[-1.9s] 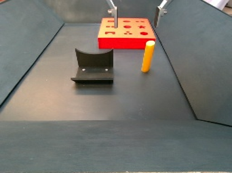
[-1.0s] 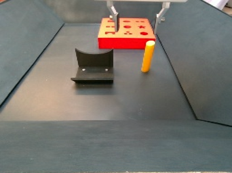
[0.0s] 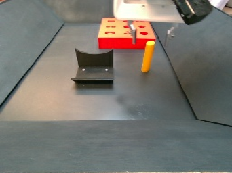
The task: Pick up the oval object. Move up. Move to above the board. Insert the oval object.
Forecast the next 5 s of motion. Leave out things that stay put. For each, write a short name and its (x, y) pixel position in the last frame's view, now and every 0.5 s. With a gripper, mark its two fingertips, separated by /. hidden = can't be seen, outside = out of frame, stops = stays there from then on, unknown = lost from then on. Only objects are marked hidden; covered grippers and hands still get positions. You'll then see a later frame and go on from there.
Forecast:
yellow oval peg: (148, 56) (151, 57) (154, 58) (154, 58) (154, 57) (155, 55) (160, 41) (169, 24) (169, 11) hidden hidden
gripper: (136, 43)/(163, 45) (142, 44)/(169, 47) (146, 49)/(163, 51) (149, 50)/(161, 51) (150, 50)/(162, 51) (150, 46)/(162, 48) (154, 33)/(167, 34) (167, 10)/(181, 11) outside outside outside

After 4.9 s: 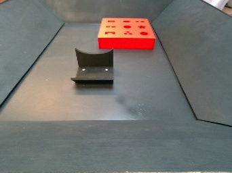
yellow oval peg: hidden hidden hidden (119, 1) (121, 5) (125, 10) (127, 14) (127, 15) (129, 15) stops
gripper: outside outside outside outside outside (121, 3)/(130, 3) (123, 6)/(131, 6) (123, 7)/(132, 7) stops

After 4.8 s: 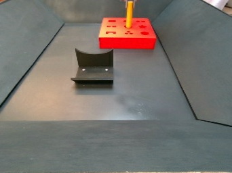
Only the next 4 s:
yellow oval peg: (129, 14) (129, 14) (129, 14) (129, 14) (128, 14) (128, 14) (129, 16) (131, 23) (133, 25)
red board with shaped holes: (127, 33) (127, 33) (127, 33) (127, 33) (127, 33) (127, 33) (127, 33) (129, 33) (132, 33)
gripper: (125, 7)/(134, 7) (125, 6)/(134, 6) (125, 6)/(133, 6) (124, 7)/(133, 7) (124, 6)/(133, 6) (124, 6)/(133, 6) (124, 8)/(133, 8) (127, 16)/(135, 16) (130, 19)/(138, 19)

